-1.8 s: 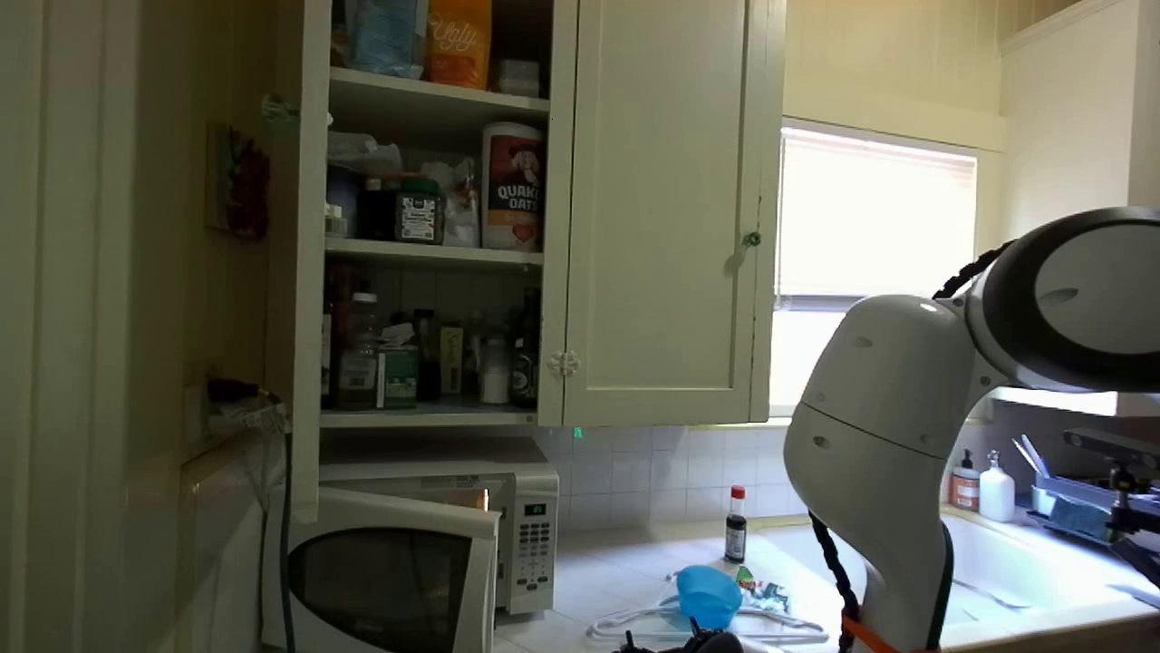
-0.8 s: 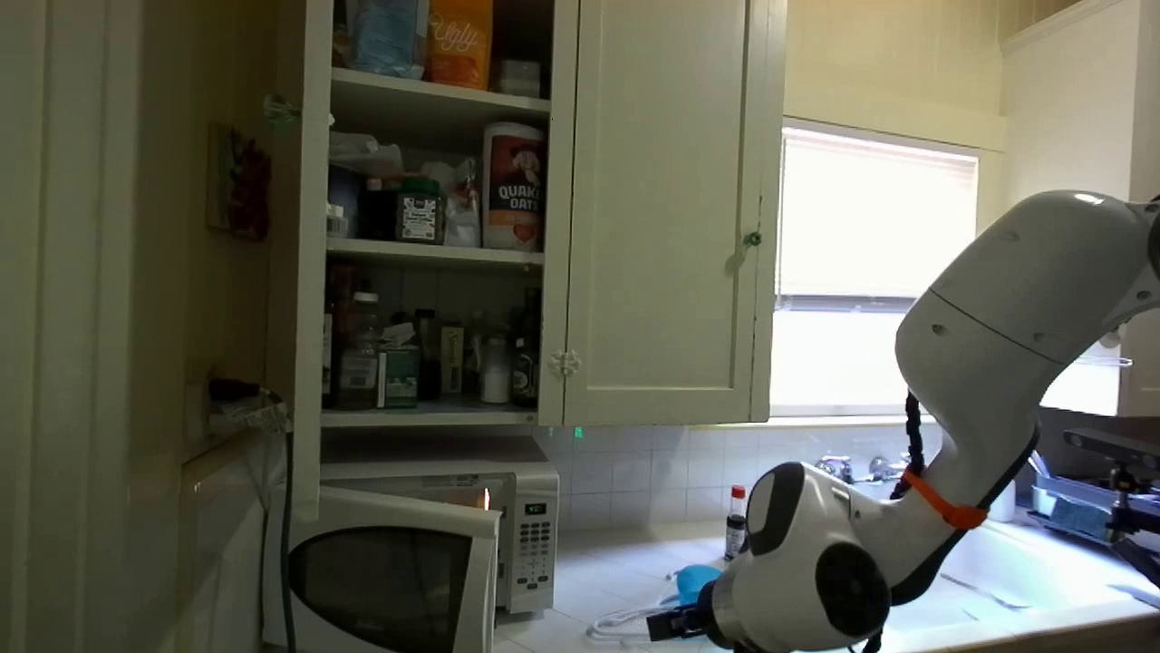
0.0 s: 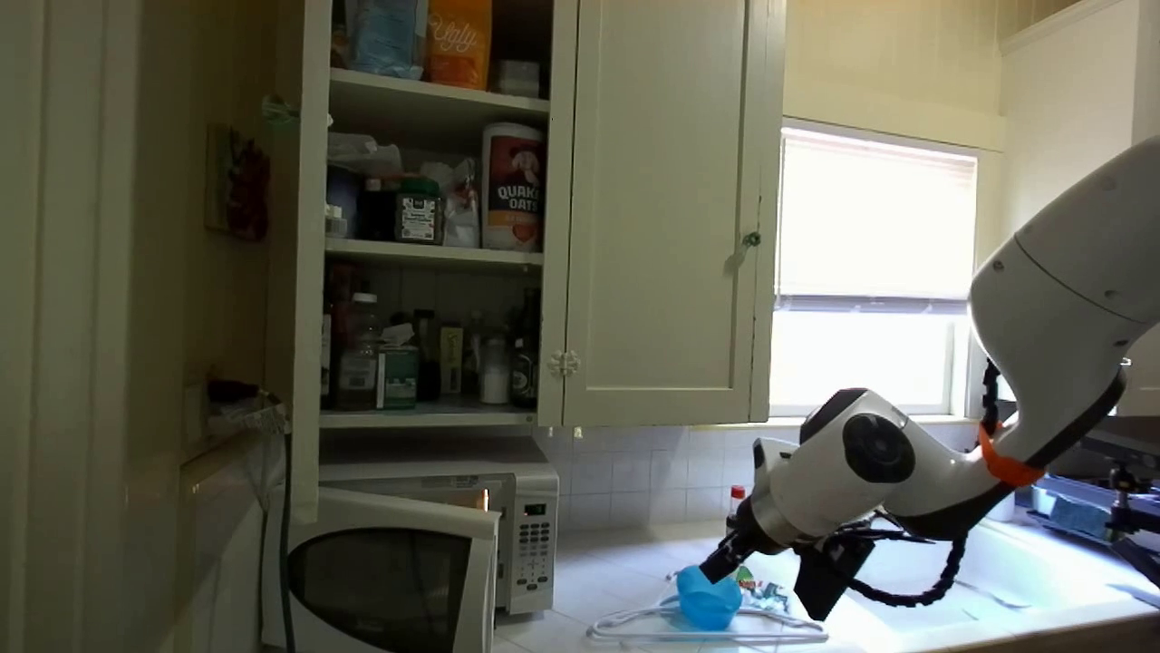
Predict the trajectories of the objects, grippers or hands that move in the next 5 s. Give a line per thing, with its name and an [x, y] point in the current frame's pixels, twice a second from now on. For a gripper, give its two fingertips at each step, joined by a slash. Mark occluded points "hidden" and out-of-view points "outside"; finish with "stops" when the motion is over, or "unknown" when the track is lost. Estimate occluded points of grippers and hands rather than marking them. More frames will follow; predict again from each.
gripper: [739, 536]/[705, 573] [704, 507]/[667, 541] [648, 464]/[617, 496] [624, 498]/[607, 532] [567, 501]/[556, 541] [517, 522]/[510, 564] [491, 540]/[503, 575] [449, 565]/[476, 602] [488, 463]/[503, 500] [542, 441]/[541, 481] [554, 480]/[542, 520]

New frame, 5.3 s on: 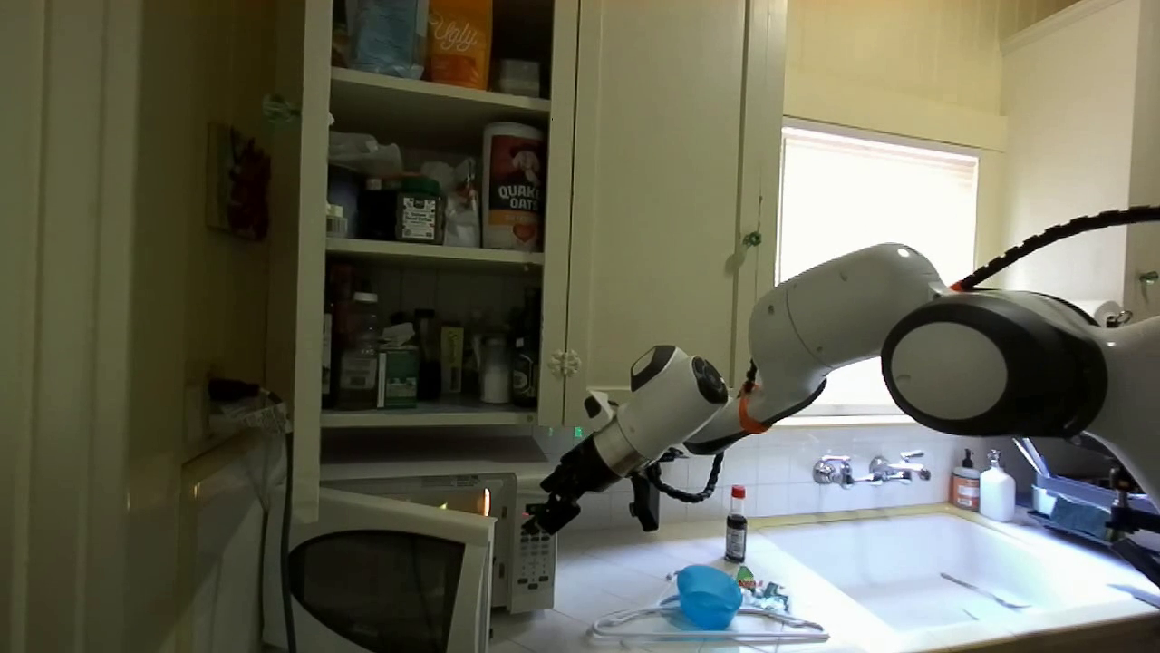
white microwave door: [381, 584] [381, 584] [367, 592] [349, 598] [333, 602] stops
gripper: [543, 492]/[529, 532] [520, 497]/[501, 536] [481, 519]/[465, 556] [448, 544]/[438, 582] [396, 580]/[383, 626] [433, 558]/[418, 599] [503, 544]/[484, 582] [514, 540]/[495, 579] [463, 533]/[425, 560] [427, 601]/[384, 627] outside

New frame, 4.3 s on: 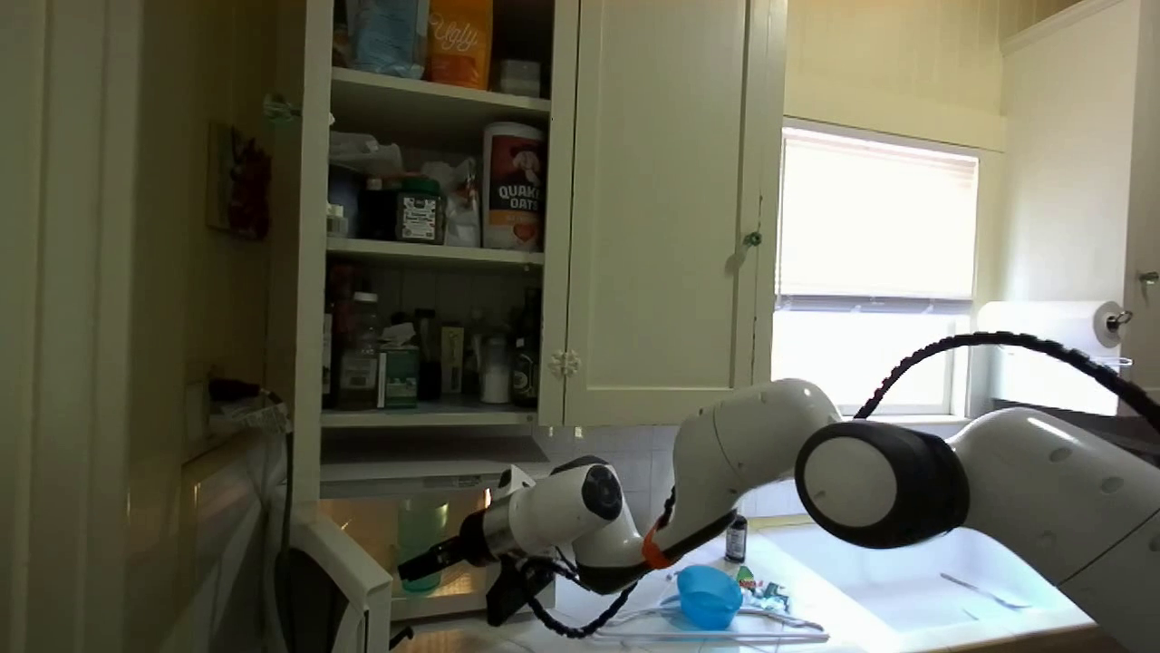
gripper: [443, 552]/[402, 575] outside [416, 649]/outside [431, 623]/[382, 648] [451, 604]/[403, 627] [451, 603]/[402, 629] [446, 605]/[395, 632] [433, 617]/[377, 640] [442, 607]/[387, 621] [453, 583]/[400, 592] [463, 557]/[411, 565]

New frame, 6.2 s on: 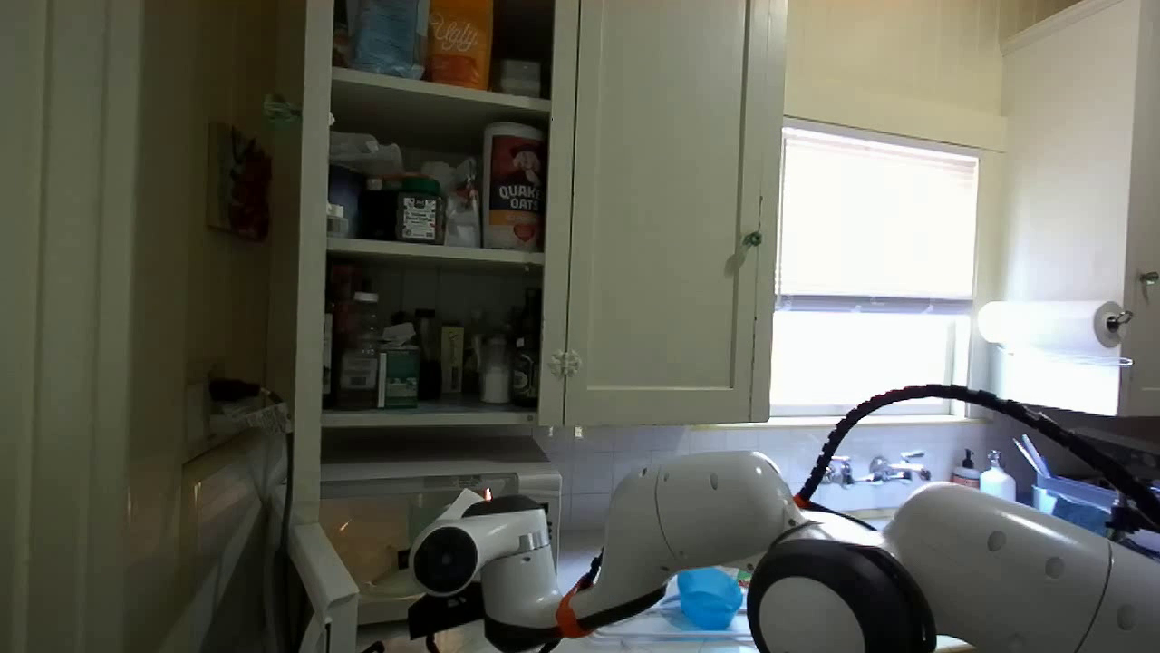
gripper: [468, 540]/[419, 553] [465, 545]/[419, 560] [449, 557]/[430, 565] [418, 583]/[404, 589] [420, 579]/[375, 593] [412, 583]/[355, 598] [425, 572]/[370, 578] [446, 561]/[394, 562] [462, 541]/[412, 546] [452, 541]/[403, 554] [462, 541]/[414, 553]

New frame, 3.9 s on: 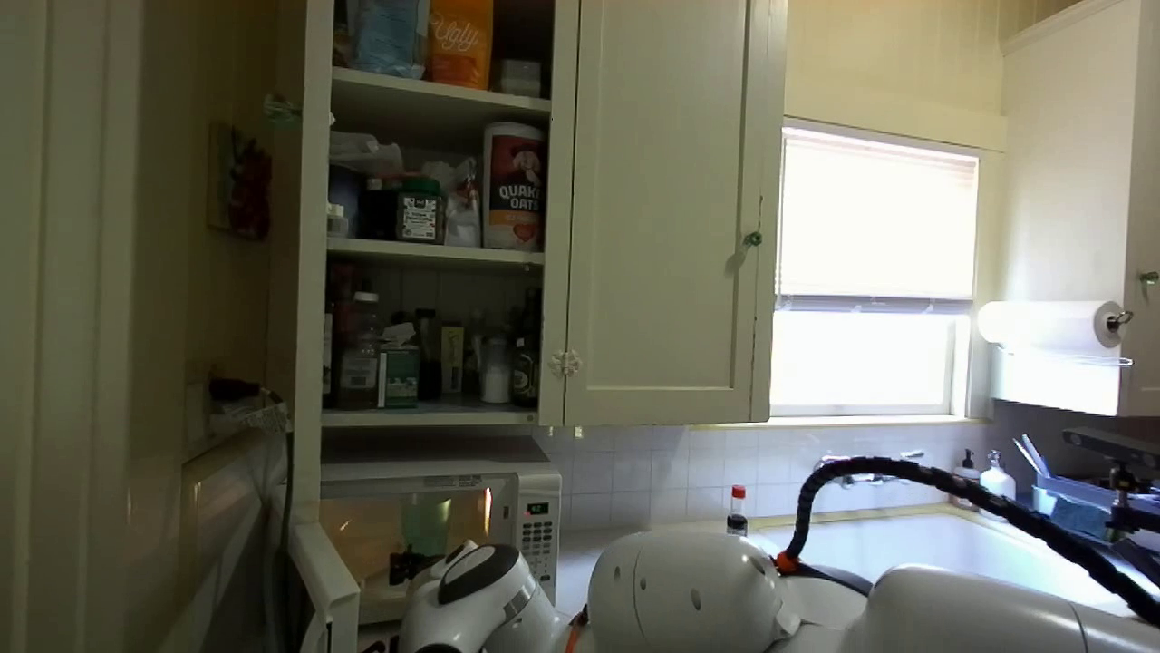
gripper: [460, 547]/[410, 549] [456, 538]/[406, 550] [459, 542]/[411, 555] [459, 541]/[417, 553] [445, 552]/[430, 557] [420, 580]/[418, 581] [440, 561]/[409, 570] [415, 591]/[361, 606] [385, 604]/[330, 619] [401, 595]/[348, 609] [411, 587]/[359, 605]

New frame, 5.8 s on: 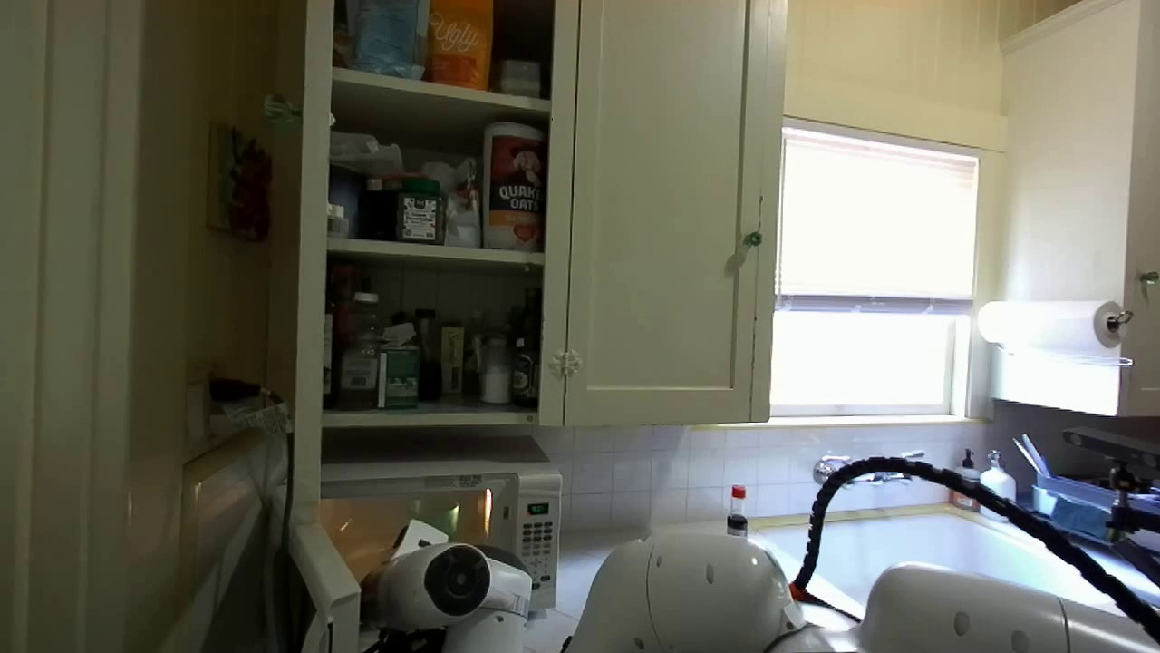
gripper: [379, 589]/[323, 619] [395, 566]/[339, 591] [395, 585]/[337, 608] [410, 581]/[353, 594] [427, 574]/[373, 579] [438, 567]/[385, 567] [458, 561]/[408, 557] [466, 542]/[417, 544] [456, 536]/[407, 546] [451, 537]/[410, 546] [436, 542]/[394, 553]

